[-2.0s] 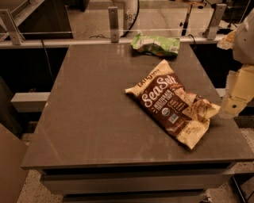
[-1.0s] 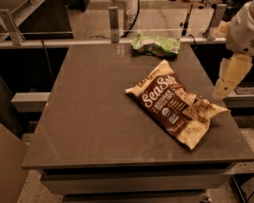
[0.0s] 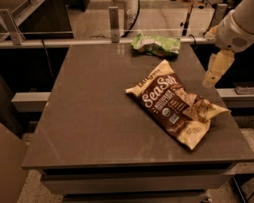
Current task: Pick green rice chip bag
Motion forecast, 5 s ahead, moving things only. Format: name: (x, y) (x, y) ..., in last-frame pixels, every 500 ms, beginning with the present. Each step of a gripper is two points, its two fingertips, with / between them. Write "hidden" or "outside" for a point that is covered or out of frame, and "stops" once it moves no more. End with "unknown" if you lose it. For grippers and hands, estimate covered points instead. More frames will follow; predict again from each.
robot gripper: (206, 86)/(205, 36) (203, 82)/(202, 31) (199, 78)/(200, 26) (195, 75)/(198, 23) (190, 74)/(197, 22) (185, 72)/(197, 21) (181, 71)/(199, 21) (176, 70)/(197, 22) (172, 69)/(194, 23) (162, 62)/(189, 22) (157, 58)/(186, 23)

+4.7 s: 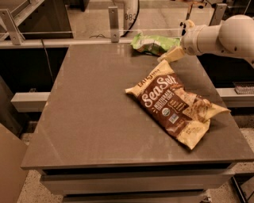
green rice chip bag: (155, 45) (155, 45) (155, 45) (155, 45) (155, 45) (154, 45) (150, 45) (147, 43) (143, 36) (138, 20) (133, 5)
robot gripper: (159, 60)/(186, 22) (156, 58)/(186, 24) (155, 57)/(187, 28) (155, 58)/(187, 33) (154, 60)/(185, 38) (153, 56)/(176, 41) (154, 52)/(166, 42) (152, 49)/(161, 39) (149, 44)/(159, 32) (147, 28)/(158, 12) (146, 10)/(158, 0)

